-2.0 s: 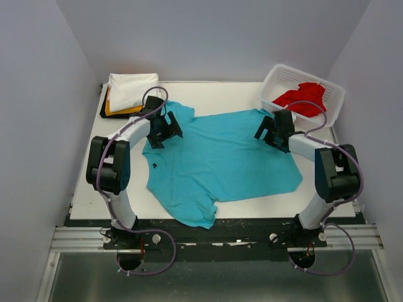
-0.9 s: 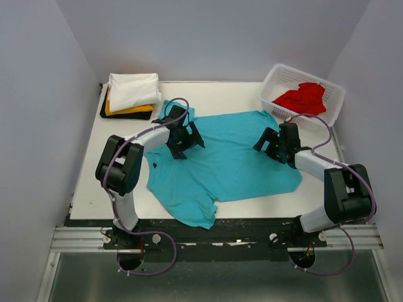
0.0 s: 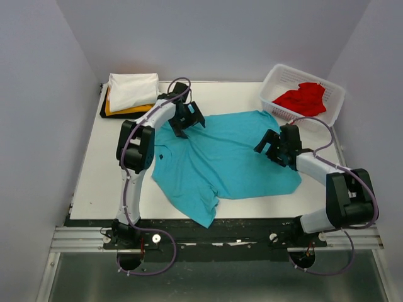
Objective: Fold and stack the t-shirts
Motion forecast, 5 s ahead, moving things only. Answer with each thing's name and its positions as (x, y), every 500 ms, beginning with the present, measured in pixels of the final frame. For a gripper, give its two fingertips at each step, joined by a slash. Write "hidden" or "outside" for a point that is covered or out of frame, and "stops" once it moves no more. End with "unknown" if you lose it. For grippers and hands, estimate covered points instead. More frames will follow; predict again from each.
robot's left gripper: (187, 137)/(204, 126) (180, 134)/(200, 128) (189, 205)/(209, 212) (203, 219)/(214, 225) (199, 219)/(201, 219) (191, 217)/(191, 217) (194, 218)/(194, 218) (194, 219)/(194, 219) (190, 223)/(190, 223) (179, 228)/(179, 228) (192, 201)/(192, 201)
robot's right gripper: (256, 149)/(272, 158) (266, 143)/(283, 154) (268, 149)/(286, 160) (268, 150)/(286, 161) (268, 150)/(286, 161) (280, 156)/(297, 170) (283, 178)/(294, 193) (286, 181)/(289, 185) (289, 182)/(289, 182) (291, 183)/(291, 183) (285, 180)/(285, 181)

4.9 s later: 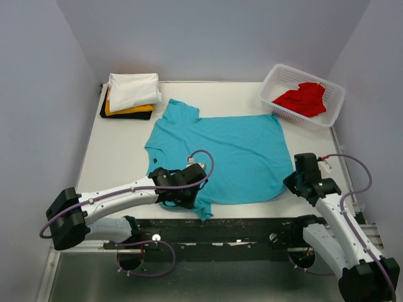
teal t-shirt: (215, 160) (213, 154) (215, 149) (214, 146) (214, 146) (214, 146) (215, 149) (217, 157) (216, 164) (215, 165) (215, 171)
robot's left gripper: (192, 207)/(193, 207) (186, 179)/(187, 179) (176, 162)/(177, 162) (173, 148)/(174, 147) (167, 131)/(188, 128) (174, 173)/(192, 167) (169, 175)/(186, 166) (163, 184)/(181, 175) (156, 188)/(174, 177) (189, 174)/(206, 167) (186, 190)/(202, 182)
robot's right gripper: (286, 182)/(286, 182) (281, 161)/(281, 161) (283, 152)/(283, 152) (282, 152)/(282, 152) (277, 142)/(292, 156) (269, 146)/(285, 159) (274, 154)/(289, 168) (277, 168)/(292, 184) (280, 169)/(293, 187) (243, 171)/(260, 180) (247, 177)/(263, 187)

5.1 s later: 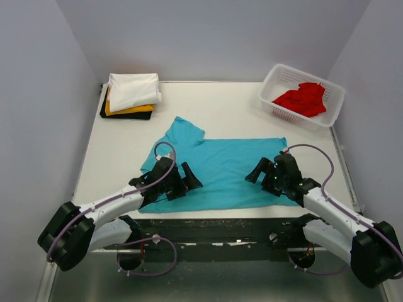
robot's left gripper: (185, 193)/(201, 185) (174, 149)/(192, 140) (168, 116)/(184, 105) (173, 123)/(188, 112) (182, 132)/(199, 124) (184, 136)/(195, 132) (188, 144)/(198, 141) (190, 141)/(195, 139) (191, 140)/(191, 139) (189, 144)/(189, 144) (192, 138)/(192, 138)
robot's right gripper: (247, 178)/(263, 187) (258, 152)/(277, 163) (259, 151)/(279, 159) (261, 149)/(281, 158) (265, 146)/(284, 155) (266, 146)/(286, 156) (264, 151)/(283, 159) (262, 152)/(281, 160) (259, 152)/(278, 160) (266, 134)/(284, 143) (267, 134)/(283, 142)

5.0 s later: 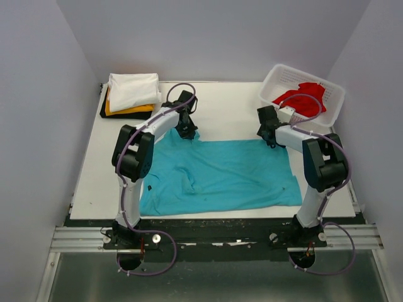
teal t-shirt: (215, 174) (215, 175) (215, 177) (216, 181) (218, 185) (217, 188) (216, 191) stops
robot's left gripper: (192, 138)/(192, 138) (190, 141)/(190, 141) (189, 142)/(189, 142) (185, 153)/(185, 153) (180, 163)/(180, 163) (176, 184)/(176, 184) (168, 209)/(185, 194) (178, 174)/(200, 168) (179, 174)/(195, 174) (167, 185)/(168, 185) (160, 211)/(169, 206)
robot's right gripper: (267, 134)/(283, 141) (273, 139)/(275, 139) (274, 139)/(275, 139) (270, 146)/(271, 146) (271, 152)/(271, 152) (272, 162)/(272, 162) (266, 172)/(284, 181) (252, 157)/(271, 164) (247, 163)/(266, 169) (248, 164)/(267, 171) (248, 168)/(267, 173)

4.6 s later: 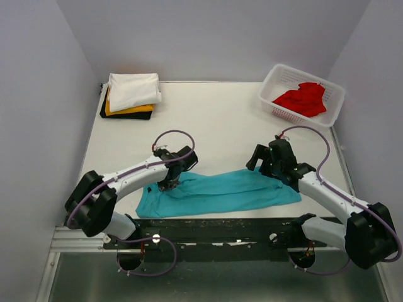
teal t-shirt: (216, 193) (216, 193) (217, 192) (219, 181) (221, 159) (214, 160) (207, 166) (207, 166) (207, 166) (208, 160) (211, 147)
robot's left gripper: (164, 189)/(165, 189) (156, 216)/(170, 208) (172, 195)/(194, 187) (182, 175)/(197, 162) (196, 115)/(211, 105) (194, 122)/(208, 110) (191, 120)/(206, 109) (160, 120)/(179, 111) (158, 157)/(175, 148) (167, 180)/(183, 172) (178, 173)/(194, 167)
robot's right gripper: (248, 164)/(267, 171) (248, 168)/(268, 173) (251, 165)/(271, 171) (249, 168)/(268, 174) (235, 171)/(252, 175) (217, 213)/(230, 209) (203, 176)/(219, 170) (196, 151)/(210, 141) (201, 157)/(208, 142) (188, 140)/(202, 132) (196, 112)/(213, 116)

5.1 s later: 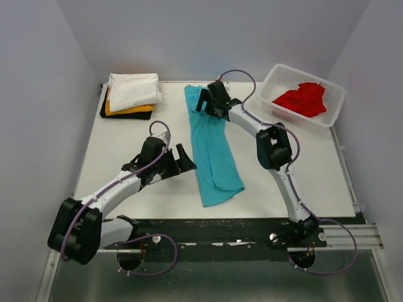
teal t-shirt: (212, 145) (213, 146) (213, 147) (216, 151) (220, 158) (220, 149) (220, 140) (220, 135) stops
robot's left gripper: (180, 172)/(196, 166) (189, 199)/(206, 197) (201, 206)/(210, 205) (206, 206)/(206, 206) (203, 212)/(204, 212) (209, 204)/(210, 204) (208, 155)/(208, 155) (205, 137)/(205, 137) (193, 132)/(210, 127) (179, 162)/(197, 155) (178, 176)/(195, 168)
robot's right gripper: (197, 110)/(214, 115) (211, 130)/(230, 132) (233, 180)/(249, 182) (240, 197)/(241, 197) (244, 216)/(244, 216) (241, 194)/(241, 194) (241, 156)/(241, 156) (241, 135)/(241, 135) (232, 129)/(247, 134) (213, 142)/(227, 144) (205, 120)/(221, 120)

